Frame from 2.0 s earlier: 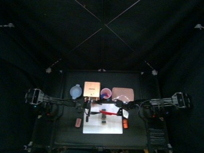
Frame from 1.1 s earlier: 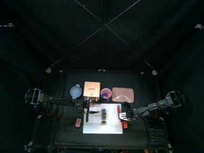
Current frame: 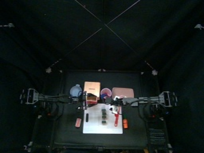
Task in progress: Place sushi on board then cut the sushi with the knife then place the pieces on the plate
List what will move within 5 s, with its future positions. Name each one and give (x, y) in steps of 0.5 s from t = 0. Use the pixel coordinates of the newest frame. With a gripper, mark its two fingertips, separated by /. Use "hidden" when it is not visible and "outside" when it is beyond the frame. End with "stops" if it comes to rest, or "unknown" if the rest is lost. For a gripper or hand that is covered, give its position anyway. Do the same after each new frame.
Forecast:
dark green sushi piece: (104, 111) (104, 111) (104, 110) (106, 109) (114, 104) (118, 94) stops
robot's left gripper: (95, 95)/(96, 103) (93, 93)/(94, 100) (89, 91)/(90, 99) (88, 91)/(89, 98) (89, 92)/(90, 99) (90, 93)/(91, 100) (90, 94)/(90, 101) (90, 94)/(90, 101) (90, 92)/(91, 100) stops
robot's right gripper: (108, 110)/(109, 104) (103, 111)/(103, 105) (102, 112)/(103, 106) (103, 111)/(103, 107) (115, 102)/(118, 99) (115, 93)/(119, 92) (112, 94)/(118, 93) (112, 100)/(117, 98) (104, 112)/(105, 106) (103, 115)/(104, 108) (103, 117)/(104, 110)

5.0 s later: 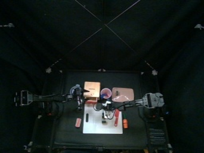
dark green sushi piece: (104, 114) (104, 113) (110, 106) (116, 99) (121, 94) stops
dark green sushi piece: (104, 117) (104, 117) (104, 117) (104, 117) (104, 118) (104, 118) (104, 118) (104, 118) (104, 118) (107, 114) (115, 106)
robot's right gripper: (103, 117)/(104, 110) (104, 115)/(105, 111) (118, 102)/(122, 100) (119, 93)/(122, 93) (117, 93)/(121, 93) (118, 94)/(122, 93) (117, 94)/(123, 93) (108, 109)/(112, 104) (103, 118)/(104, 111) (102, 120)/(103, 113) (107, 117)/(108, 113)

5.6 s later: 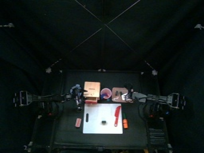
dark green sushi piece: (124, 97) (124, 96) (125, 95) stops
dark green sushi piece: (104, 122) (104, 122) (104, 122) (104, 122) (104, 122) (104, 122) (104, 122) (104, 122) (107, 119) (120, 105) (129, 94)
robot's right gripper: (125, 95)/(128, 95) (122, 93)/(126, 92) (122, 93)/(126, 92) (121, 93)/(127, 93) (121, 91)/(127, 91) (115, 98)/(120, 96) (105, 122)/(107, 116) (103, 125)/(103, 119) (105, 121)/(106, 117) (127, 100)/(131, 99) (128, 94)/(132, 94)

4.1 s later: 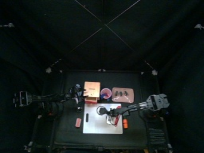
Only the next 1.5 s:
dark green sushi piece: (108, 118) (123, 101) (129, 94) (129, 93)
robot's right gripper: (110, 115)/(111, 112) (128, 97)/(132, 96) (127, 94)/(132, 94) (127, 92)/(133, 92)

